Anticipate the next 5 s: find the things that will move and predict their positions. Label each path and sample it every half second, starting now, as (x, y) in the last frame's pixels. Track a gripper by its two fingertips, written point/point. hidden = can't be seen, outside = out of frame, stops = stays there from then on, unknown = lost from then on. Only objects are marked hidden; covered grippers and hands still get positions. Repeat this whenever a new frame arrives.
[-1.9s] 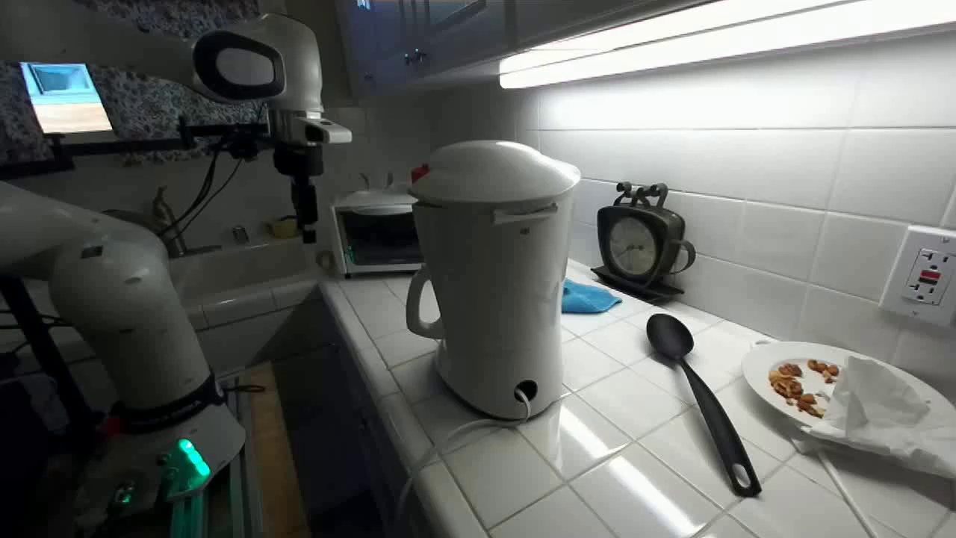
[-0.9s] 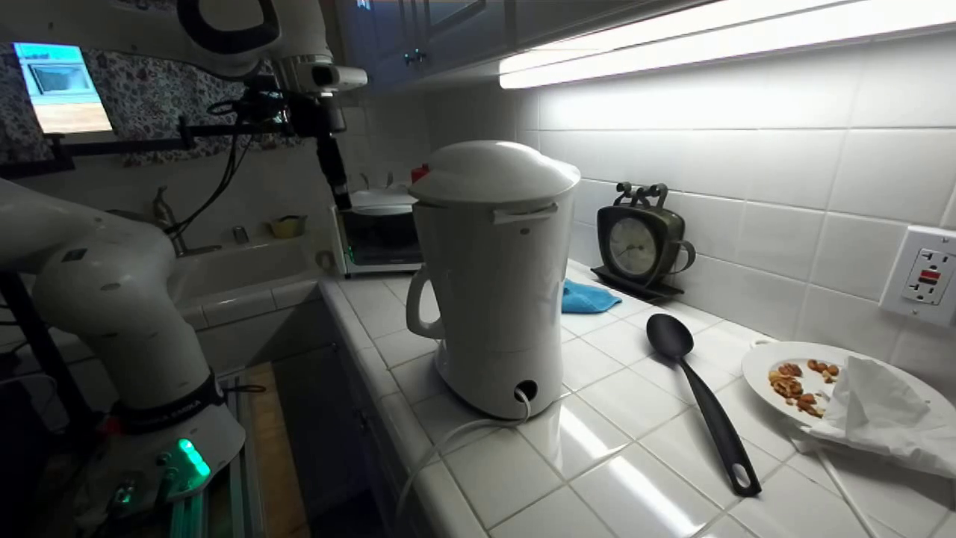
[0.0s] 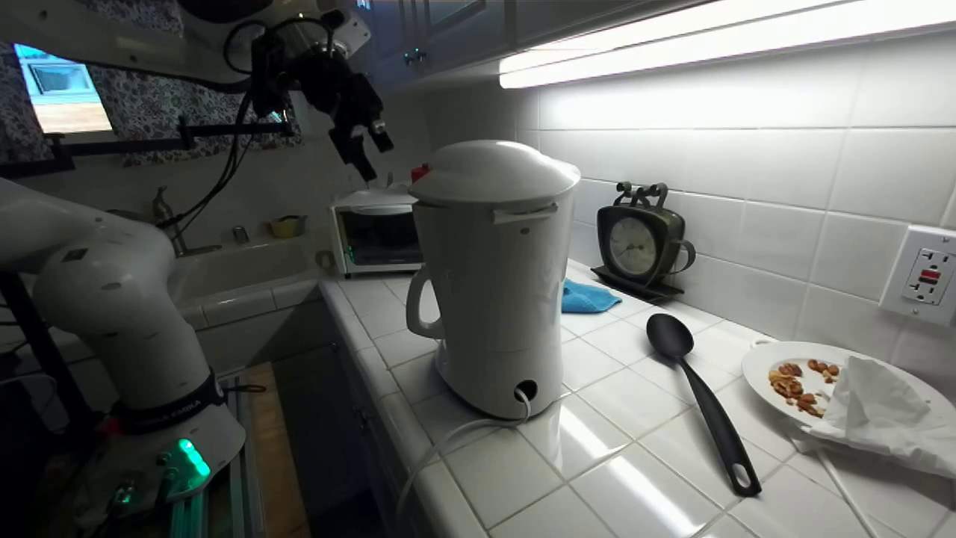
white coffee maker with hinged lid: (491, 275) (491, 275) (491, 275) (491, 275) (491, 275) (492, 273) (493, 259) (494, 238) (493, 271) stops
gripper: (387, 150)/(373, 178) (429, 118)/(408, 160) (443, 111)/(421, 160) (449, 111)/(426, 163) (457, 112)/(433, 163) (468, 113)/(443, 162) (470, 79)/(447, 137) (442, 3)/(431, 87) outside/(413, 47) (426, 8)/(419, 87) (439, 81)/(421, 128)

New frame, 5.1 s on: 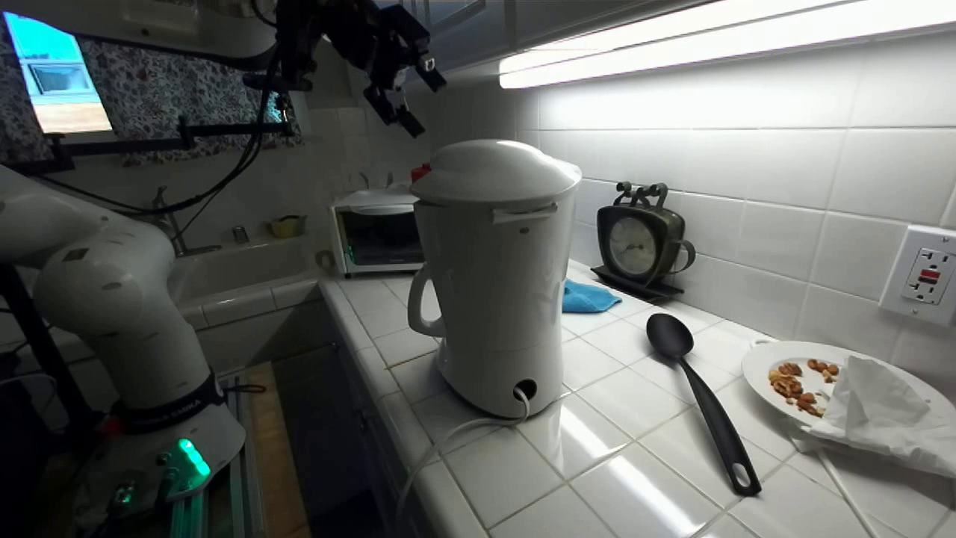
white coffee maker with hinged lid: (493, 275) (493, 275) (494, 259) (495, 236) (497, 213) (501, 200) (499, 226) (493, 275) (493, 275) (493, 275) (493, 266)
gripper: (441, 86)/(422, 131) (467, 110)/(443, 148) (483, 108)/(457, 148) (474, 66)/(452, 122) outside/(444, 51) outside/(429, 19) outside/(406, 10) outside/(412, 33) (451, 48)/(426, 96) (469, 118)/(439, 153) (482, 107)/(452, 153)

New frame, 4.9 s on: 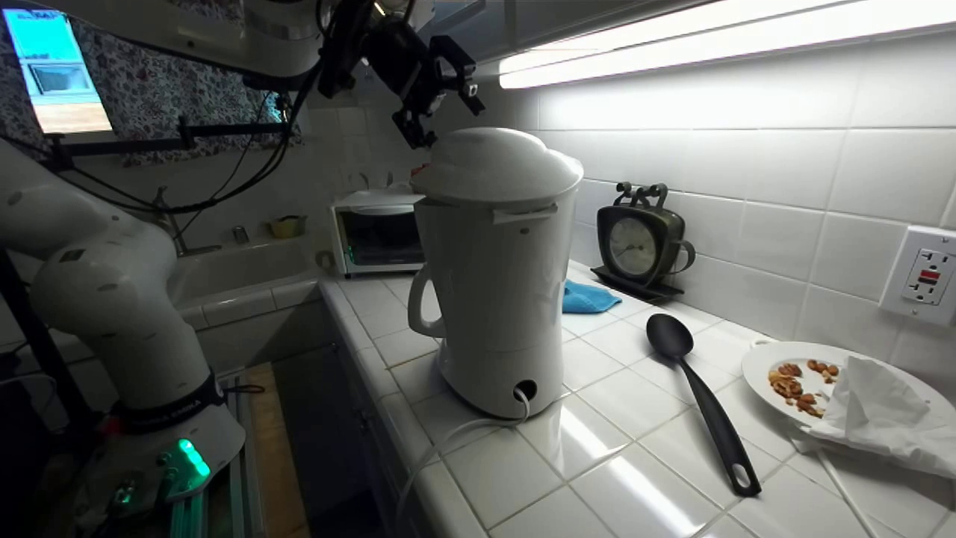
white coffee maker with hinged lid: (493, 269) (495, 244) (499, 203) (507, 193) (512, 192) (499, 217) (493, 275) (493, 275) (494, 276) (493, 274) (493, 267)
gripper: (481, 112)/(451, 157) (480, 61)/(453, 124) outside/(439, 48) outside/(436, 46) outside/(438, 64) (428, 82)/(417, 129) (414, 98)/(407, 135) (464, 95)/(447, 137) (479, 109)/(457, 147) (475, 115)/(451, 151) (474, 105)/(452, 149)

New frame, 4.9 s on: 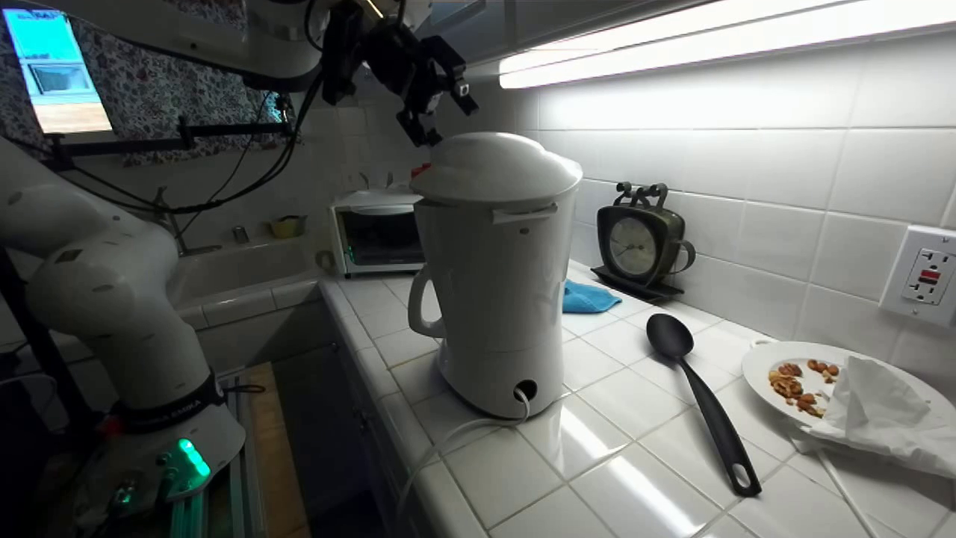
white coffee maker with hinged lid: (493, 271) (495, 244) (497, 214) (503, 196) (511, 192) stops
gripper: (474, 111)/(452, 154) (480, 52)/(460, 113) outside/(468, 74) outside/(450, 7) outside/(439, 8) outside/(435, 40) (444, 36)/(429, 79) (441, 116)/(422, 126) (451, 147)/(431, 150) (467, 161)/(446, 160) (467, 169)/(459, 169)

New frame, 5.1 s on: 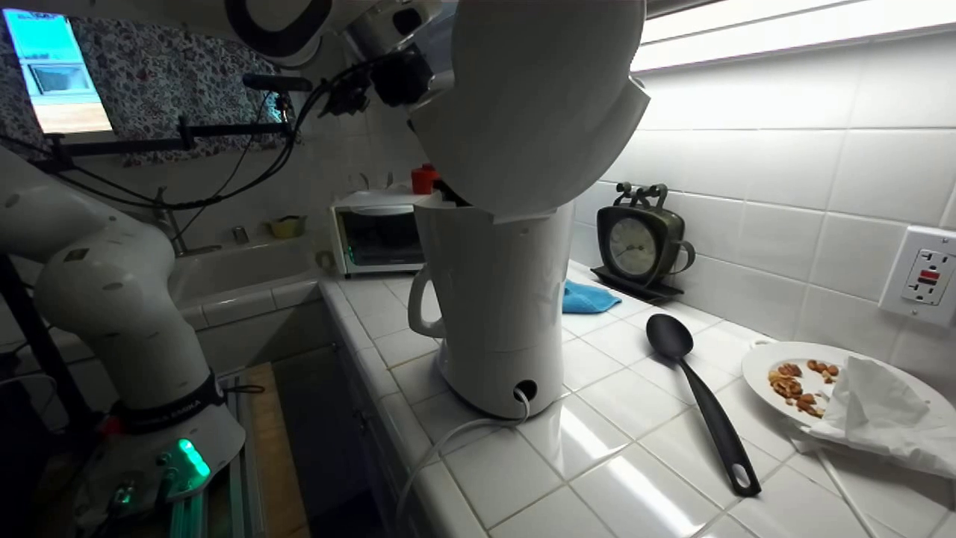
gripper: (466, 170)/(461, 169) (457, 165)/(456, 165) (445, 165)/(443, 166) (448, 163)/(447, 164) (450, 161)/(449, 162) (451, 158)/(450, 159) (449, 161)/(449, 161) (445, 164)/(445, 165) (443, 166)/(443, 166) (458, 162)/(458, 162) (476, 167)/(477, 168)

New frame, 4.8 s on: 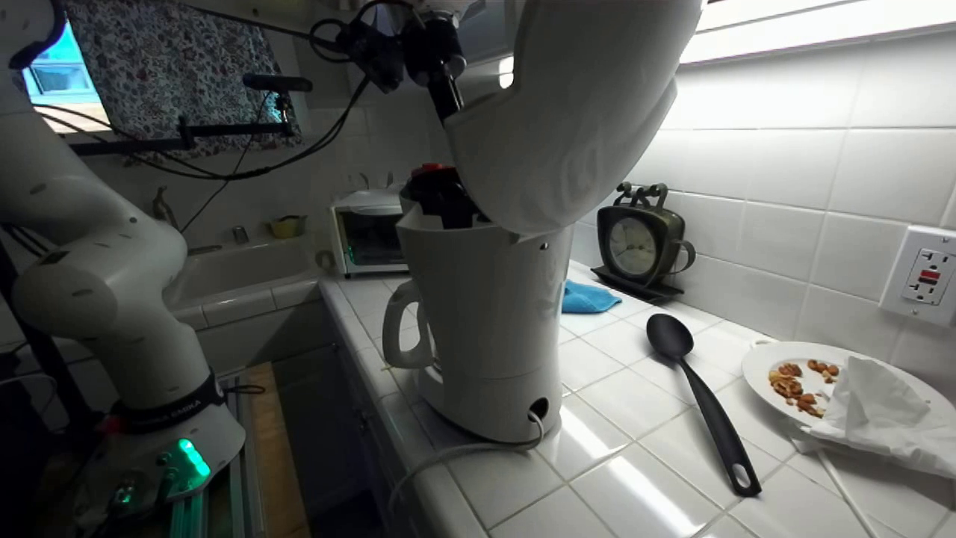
gripper: (469, 163)/(469, 163) (487, 161)/(491, 170) (485, 120)/(493, 142) (442, 103)/(458, 128) (418, 129)/(438, 138) (440, 143)/(450, 147) (463, 167)/(460, 167) (473, 196)/(466, 191) (483, 198)/(481, 196) (500, 191)/(498, 190) (503, 187)/(501, 187)

